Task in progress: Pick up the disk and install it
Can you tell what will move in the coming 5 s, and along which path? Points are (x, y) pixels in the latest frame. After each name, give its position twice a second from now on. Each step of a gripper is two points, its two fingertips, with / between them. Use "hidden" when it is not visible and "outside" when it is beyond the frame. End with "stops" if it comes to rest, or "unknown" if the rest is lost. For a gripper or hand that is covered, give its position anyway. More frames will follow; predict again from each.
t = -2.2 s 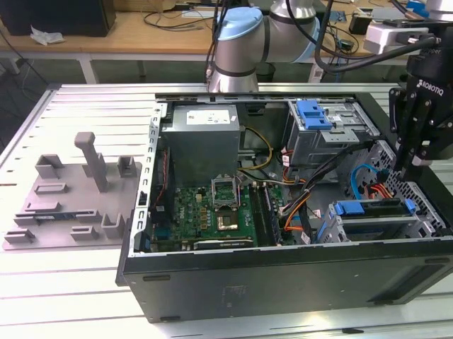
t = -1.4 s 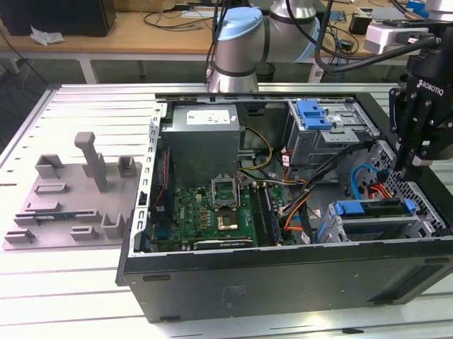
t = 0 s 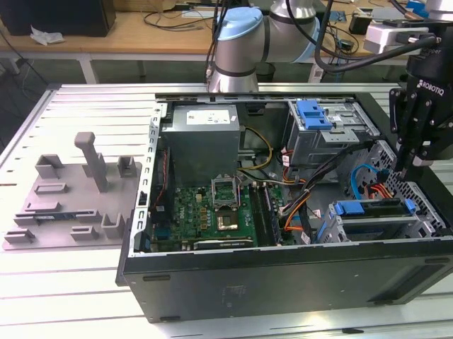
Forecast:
gripper: (401, 172)/(408, 180) (401, 172)/(408, 180) (401, 171)/(408, 178) (402, 164)/(409, 170) (403, 163)/(411, 169) (401, 164)/(409, 170) (393, 164)/(403, 173) (389, 164)/(398, 174) (386, 165)/(395, 175) (382, 168)/(391, 177) (381, 169)/(390, 178)

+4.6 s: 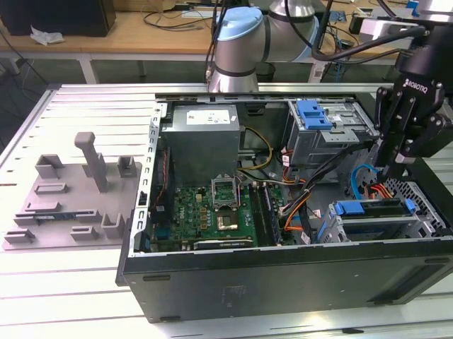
gripper: (381, 168)/(390, 177) (381, 169)/(390, 179) (381, 173)/(391, 183) (380, 173)/(389, 183) (379, 172)/(387, 182) (377, 171)/(386, 181) (380, 174)/(382, 177) (380, 174)/(382, 177) (380, 174)/(382, 177) (377, 174)/(379, 177) (376, 174)/(377, 176)

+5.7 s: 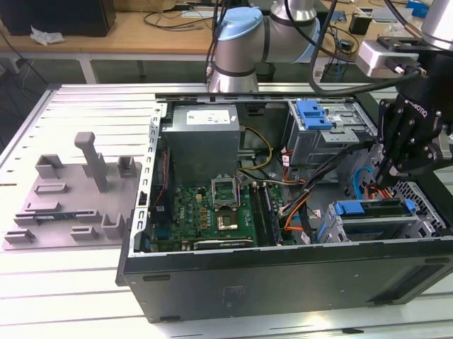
gripper: (382, 180)/(384, 184) (383, 186)/(385, 189) (385, 188)/(387, 192) (385, 189)/(387, 192) (385, 189)/(387, 192) (384, 187)/(386, 190) (384, 188)/(385, 191) (383, 188)/(385, 192) stops

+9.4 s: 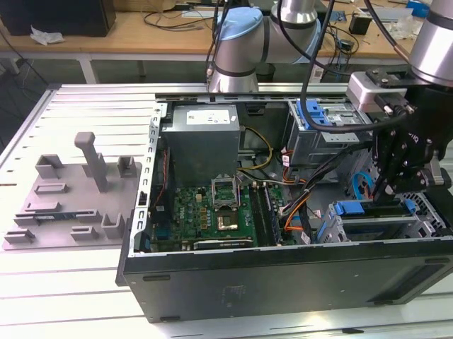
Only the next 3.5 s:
gripper: (379, 196)/(381, 199) (379, 197)/(381, 200) (378, 198)/(380, 202) (377, 199)/(379, 203) (376, 197)/(380, 205) (379, 193)/(383, 200) (384, 184)/(389, 192) (391, 177)/(392, 178)

